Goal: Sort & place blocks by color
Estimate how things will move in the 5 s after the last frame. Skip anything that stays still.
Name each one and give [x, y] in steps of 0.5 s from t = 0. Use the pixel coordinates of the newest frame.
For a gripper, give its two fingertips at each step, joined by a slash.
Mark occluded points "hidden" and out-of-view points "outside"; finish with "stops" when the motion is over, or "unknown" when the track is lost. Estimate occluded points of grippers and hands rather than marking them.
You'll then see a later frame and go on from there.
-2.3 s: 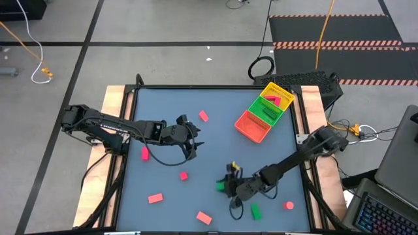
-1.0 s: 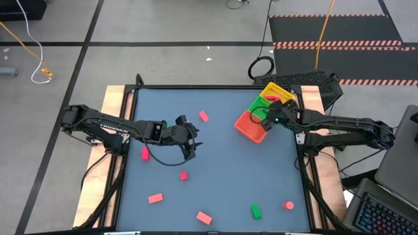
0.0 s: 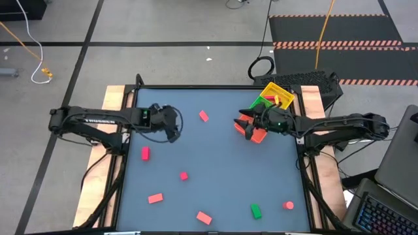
robot's left gripper: [171, 116]/[177, 125] [161, 122]/[169, 127] [163, 125]/[171, 131] [165, 125]/[173, 131] [170, 126]/[171, 127] [155, 128]/[158, 131] [148, 125]/[154, 134] [141, 131]/[148, 142] [143, 134]/[150, 143] [143, 137]/[150, 144] [147, 139]/[151, 142]

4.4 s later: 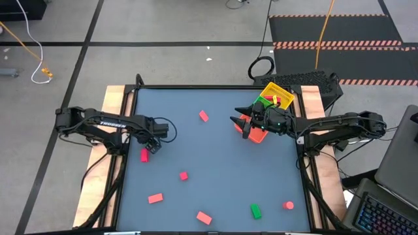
robot's left gripper: [142, 137]/[150, 144] [146, 138]/[151, 143] [152, 139]/[153, 141] [158, 136]/[162, 140] [158, 133]/[165, 144] [164, 131]/[169, 141] [163, 131]/[166, 140] [164, 131]/[164, 139] [164, 133]/[164, 140] stops

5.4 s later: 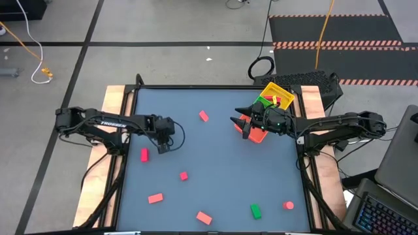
green cube: hidden [200, 123] [208, 125] [210, 125] [214, 128] [219, 131] [221, 133] [221, 133] [220, 133] [243, 112] [260, 106]
robot's left gripper: [168, 137]/[169, 140] [203, 122]/[204, 126] [210, 125]/[210, 129] [212, 124]/[212, 128] [217, 128]/[217, 130] [220, 133]/[220, 135] [224, 133]/[223, 135] [223, 134]/[223, 136] [220, 129]/[220, 134] [203, 134]/[204, 140] [199, 139]/[200, 144]
robot's right gripper: [231, 117]/[235, 109] [229, 122]/[232, 114] [220, 131]/[221, 120] [214, 142]/[216, 129] [215, 140]/[219, 129] [215, 139]/[219, 124] [214, 140]/[217, 127] [215, 137]/[216, 130] [215, 137]/[216, 129] [235, 108]/[241, 104] [259, 102]/[266, 101]

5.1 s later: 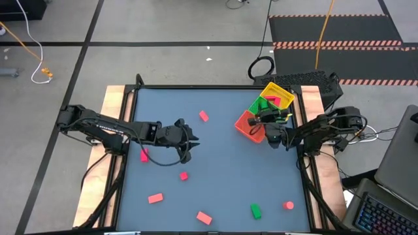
robot's left gripper: [199, 139]/[200, 144] [198, 139]/[199, 143] [192, 132]/[193, 136] [190, 115]/[192, 118] [190, 106]/[192, 109] [187, 109]/[189, 112] [179, 112]/[182, 114] stops
robot's right gripper: [259, 104]/[266, 102] [258, 105]/[268, 103] [249, 106]/[259, 102] [227, 113]/[234, 106] [219, 109]/[225, 103] [203, 117]/[208, 109] [200, 119]/[206, 112] [197, 120]/[203, 113] [200, 120]/[204, 116] [201, 120]/[203, 116] [209, 114]/[211, 110]

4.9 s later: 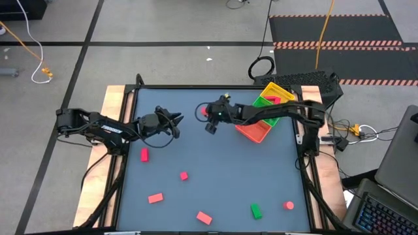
red rectangular block: [205, 112] [236, 115] [253, 124] [250, 127] [246, 128] stops
robot's left gripper: [181, 114]/[184, 117] [182, 118]/[184, 120] [185, 128]/[187, 130] [188, 132]/[189, 135] [194, 128]/[195, 132] [195, 132]/[196, 136] [196, 145]/[196, 149] [195, 150]/[196, 154] [195, 152]/[195, 156] stops
robot's right gripper: [205, 115]/[207, 111] [235, 114]/[238, 111] [251, 124]/[254, 122] [248, 127]/[257, 120] [249, 151]/[253, 143] [257, 182]/[253, 172] [277, 208]/[275, 198] [290, 215]/[296, 209] [291, 207]/[304, 204] [284, 209]/[297, 206] [287, 208]/[295, 206]

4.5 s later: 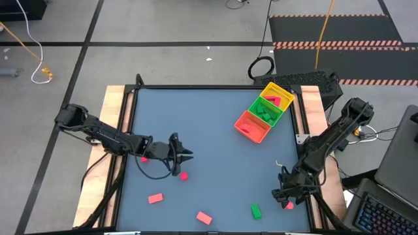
red cylinder: [288, 205] [289, 205] [289, 205] [277, 202] [252, 155] [247, 131] [253, 129] [256, 131] hidden hidden hidden
robot's right gripper: [284, 209]/[297, 206] [287, 208]/[295, 206] [289, 208]/[294, 207] [277, 205]/[281, 204] [245, 165]/[247, 162] [250, 132]/[252, 128] [250, 133]/[255, 126] [241, 135]/[243, 125] [234, 128]/[237, 117] [233, 149]/[235, 136] [243, 204]/[246, 191]

